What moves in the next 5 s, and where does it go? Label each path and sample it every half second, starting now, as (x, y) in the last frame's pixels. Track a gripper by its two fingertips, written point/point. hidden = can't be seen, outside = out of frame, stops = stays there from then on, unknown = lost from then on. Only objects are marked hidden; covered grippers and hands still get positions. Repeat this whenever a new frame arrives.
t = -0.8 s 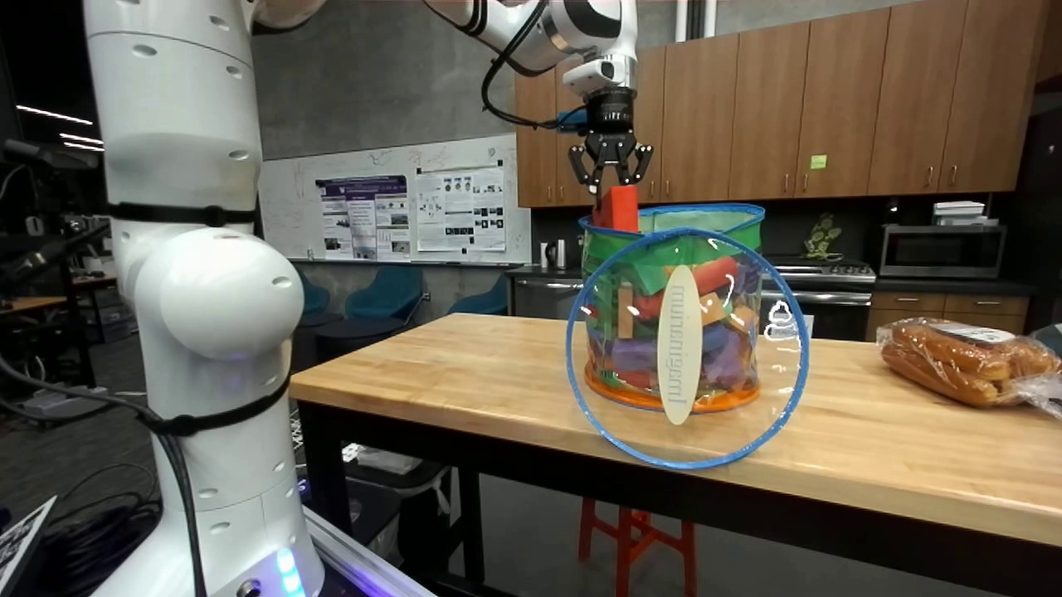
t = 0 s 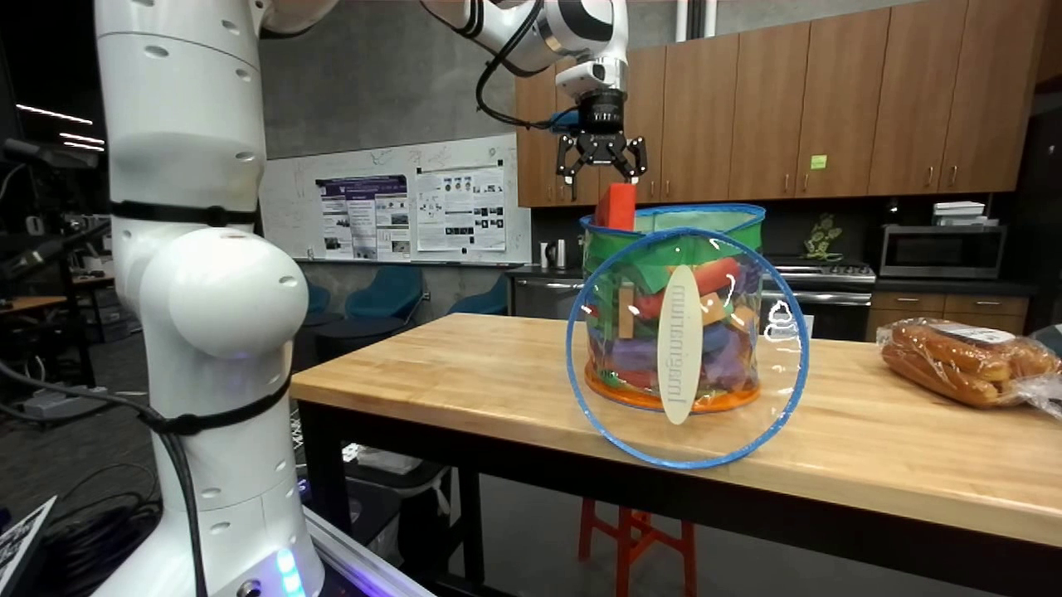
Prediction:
red rectangular block: (617, 222) (614, 222) (611, 222) (609, 221) (613, 216) (628, 200) (643, 184) (653, 192) (658, 226) (660, 244) (660, 244)
gripper: (576, 202)/(625, 202) (573, 196)/(622, 196) (586, 209)/(612, 209) (600, 212)/(605, 212) (613, 202)/(613, 202) (625, 177)/(626, 177) (641, 162)/(642, 162) (643, 163)/(647, 163) (630, 156)/(661, 152) (607, 143)/(646, 141) (565, 148)/(589, 150)

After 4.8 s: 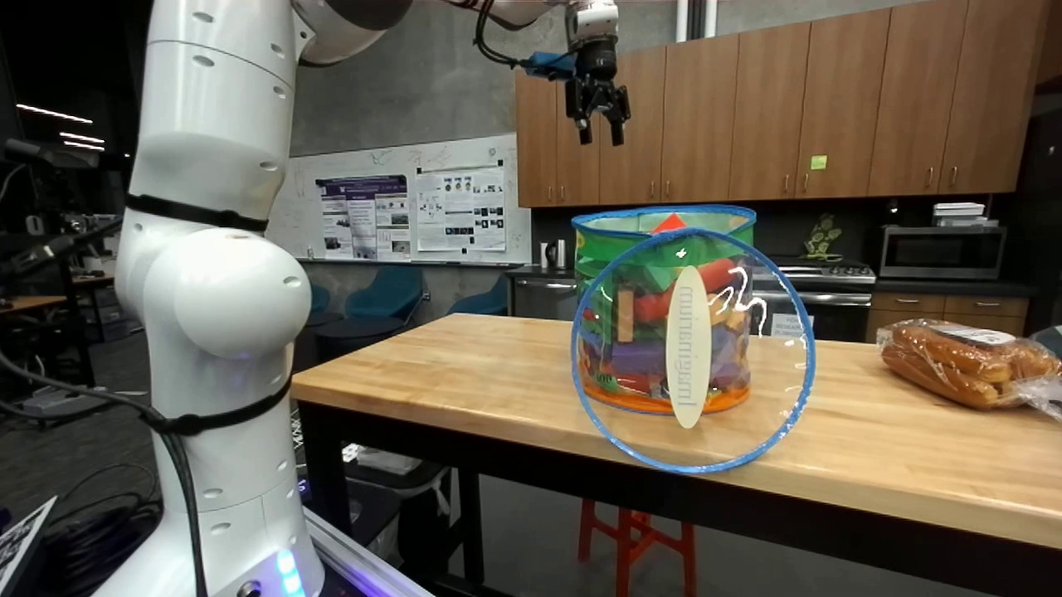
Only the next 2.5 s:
gripper: (588, 144)/(617, 145) (548, 156)/(563, 159) (528, 194)/(535, 195) (498, 218)/(505, 221) (471, 233)/(481, 236) (443, 242)/(455, 245)

